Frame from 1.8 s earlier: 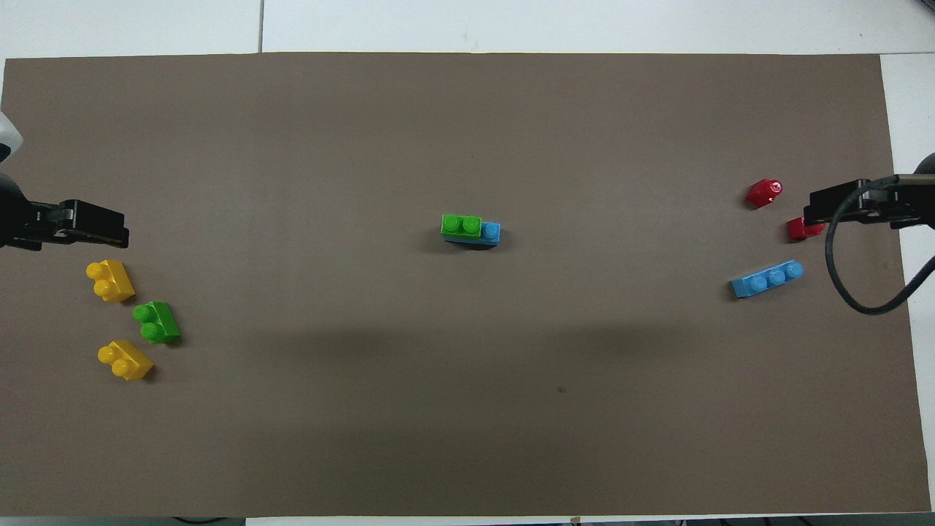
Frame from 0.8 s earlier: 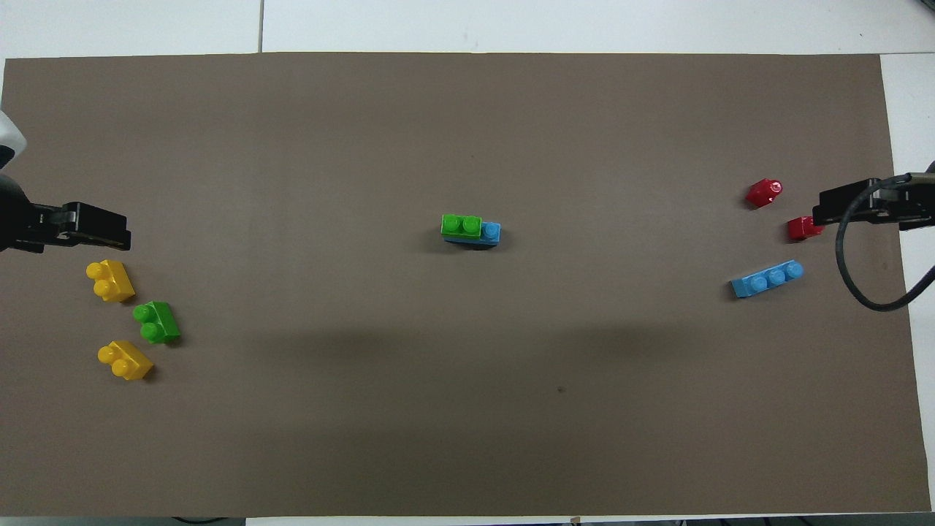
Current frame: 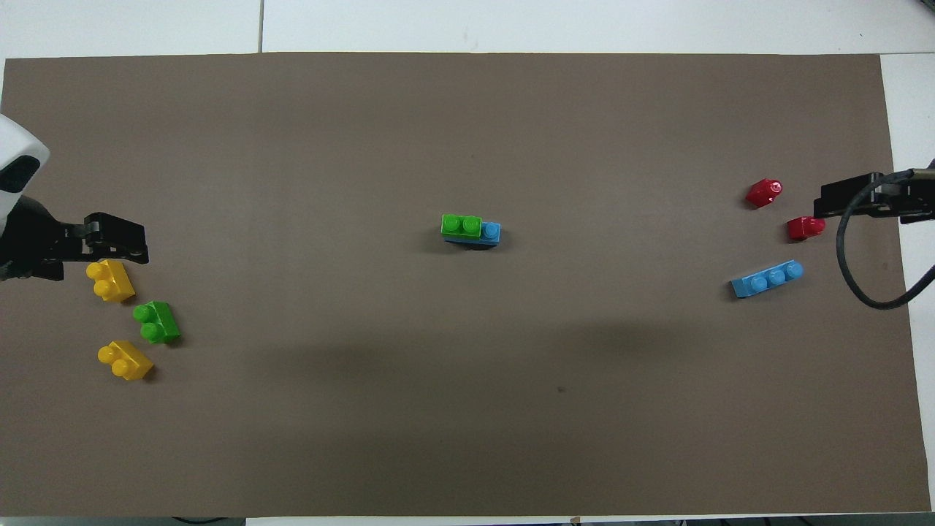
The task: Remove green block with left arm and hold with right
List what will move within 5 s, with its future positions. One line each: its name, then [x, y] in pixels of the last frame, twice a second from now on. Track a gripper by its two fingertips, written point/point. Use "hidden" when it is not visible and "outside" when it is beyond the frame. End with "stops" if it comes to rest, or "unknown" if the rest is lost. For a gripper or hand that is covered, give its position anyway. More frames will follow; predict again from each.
robot's left gripper: [149, 250]/[70, 273] [195, 253]/[127, 297] [252, 258]/[201, 316] [271, 252]/[234, 319] [280, 246]/[255, 317] [325, 239]/[315, 309] [373, 228]/[371, 292] [399, 223]/[400, 284] [410, 220]/[415, 280] [441, 219]/[447, 274] [440, 210]/[448, 264]
robot's right gripper: [904, 207]/[823, 195] [843, 237]/[788, 184] [752, 250]/[725, 182] [667, 237]/[657, 173] [606, 224]/[604, 163] [563, 230]/[561, 172] [538, 240]/[536, 185] [517, 243]/[515, 189] [499, 247]/[498, 194] [493, 251]/[493, 200] [493, 251]/[494, 205]

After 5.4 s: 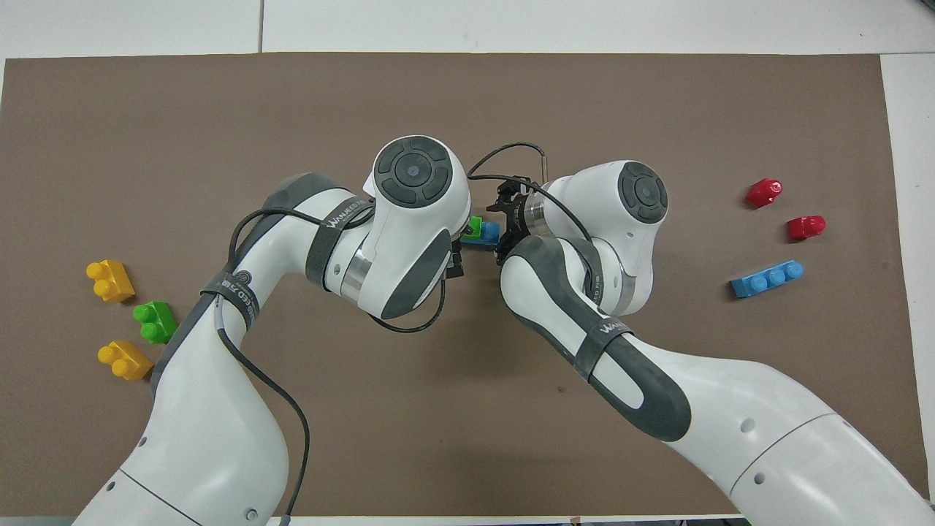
long green block: [462, 226] [462, 224] [459, 222] [459, 222] [459, 222] [451, 211] [417, 204] [364, 203] [247, 203] [183, 214] [153, 228]
long blue block: [472, 234] [472, 231] [470, 227] [469, 226] [469, 226] [468, 221] [467, 221] [490, 206] [631, 184] [712, 207] [722, 224]
robot's left gripper: [441, 204]/[450, 257] [443, 198]/[453, 250] [443, 196]/[453, 248] [444, 203]/[453, 245] [445, 212]/[449, 232] [439, 204]/[443, 225] [396, 195]/[400, 217] [321, 186]/[320, 208] [237, 190]/[231, 210] [174, 199]/[164, 218] [151, 211]/[140, 228]
robot's right gripper: [492, 247]/[493, 208] [491, 236]/[491, 213] [485, 235]/[486, 217] [485, 233]/[486, 214] [485, 234]/[485, 215] [483, 229]/[483, 210] [486, 228]/[487, 210] [530, 199]/[530, 180] [648, 190]/[645, 170] [739, 215]/[735, 196] [739, 229]/[735, 210]

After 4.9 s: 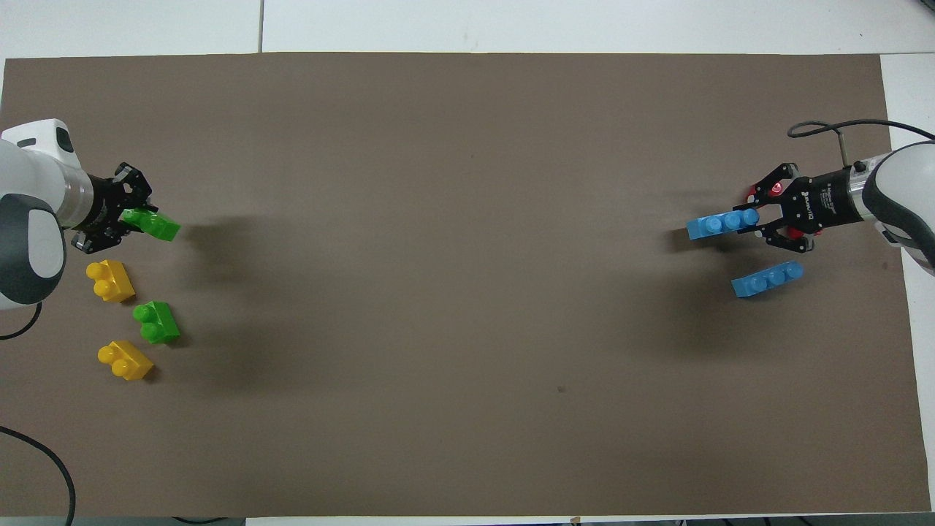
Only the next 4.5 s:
long green block: [150, 224] [161, 238] stops
robot's left gripper: [147, 206]/[136, 224] [157, 221]/[146, 238] [164, 225]/[153, 242] [163, 224]/[149, 244] [172, 197]/[132, 233] [158, 175]/[99, 200] [141, 184]/[69, 200] [110, 218]/[27, 224] [108, 224]/[26, 232] [105, 224]/[23, 234]
robot's right gripper: [741, 228]/[736, 210] [732, 231]/[729, 213] [735, 239]/[728, 199] [785, 221]/[768, 165] [832, 190]/[781, 145] [892, 189]/[815, 179] [894, 191]/[816, 183] [900, 196]/[821, 189] [899, 201]/[820, 193] [899, 207]/[820, 200]

